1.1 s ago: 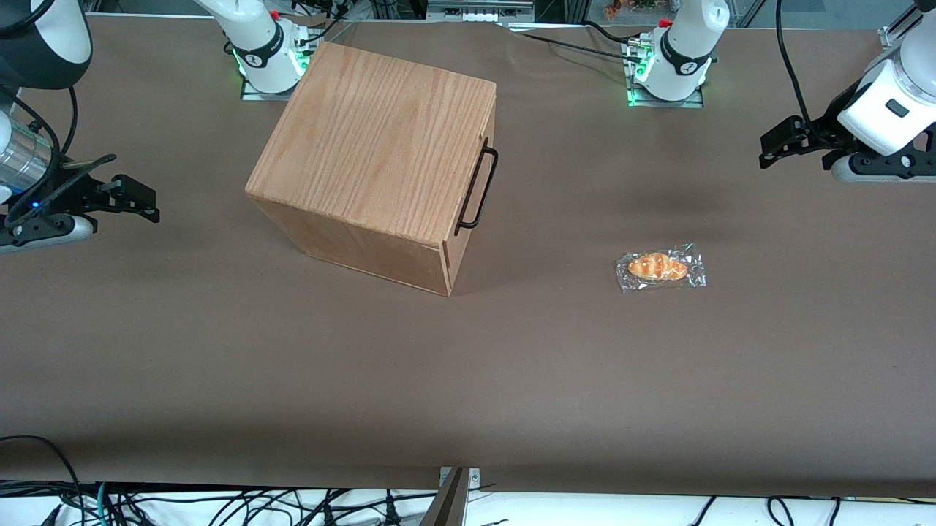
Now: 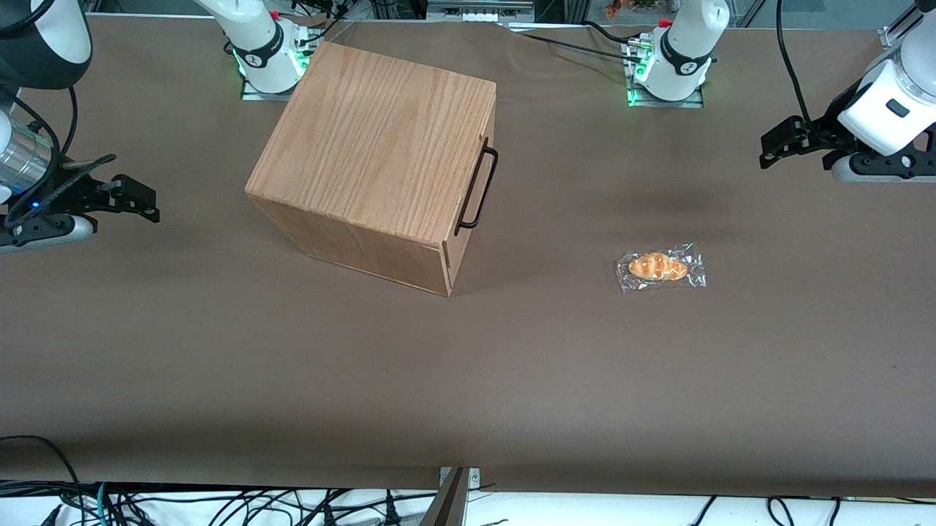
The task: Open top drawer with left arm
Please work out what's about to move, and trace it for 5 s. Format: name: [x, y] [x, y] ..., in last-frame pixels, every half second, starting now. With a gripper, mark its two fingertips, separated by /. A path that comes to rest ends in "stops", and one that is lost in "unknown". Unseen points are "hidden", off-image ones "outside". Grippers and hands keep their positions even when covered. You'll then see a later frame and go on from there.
wooden drawer with black handle: [417, 172] [417, 172] [417, 172] [417, 172] [417, 172] [417, 172] [417, 172] [420, 173] [436, 178] [455, 182] [470, 185]
gripper: [763, 162]/[822, 163] [762, 163]/[821, 163] [714, 163]/[769, 169] [600, 156]/[644, 174] [497, 181]/[537, 204] [485, 190]/[524, 213] [481, 190]/[519, 212] [483, 191]/[522, 213] [501, 197]/[540, 219] [522, 205]/[562, 225] [529, 207]/[569, 226]

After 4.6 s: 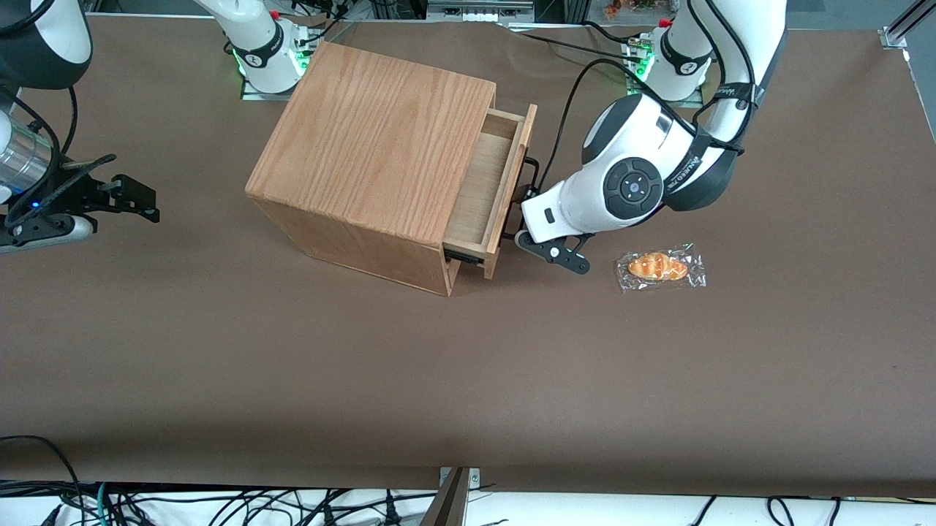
wooden drawer with black handle: [458, 183] [472, 186] [486, 190] [495, 192] stops
gripper: [523, 206]/[564, 225] [531, 207]/[571, 227] [550, 210]/[589, 231] [572, 213]/[610, 236] [580, 212]/[617, 235] [593, 190]/[633, 216] [684, 179]/[732, 201] [736, 170]/[795, 188] [753, 173]/[815, 179] stops

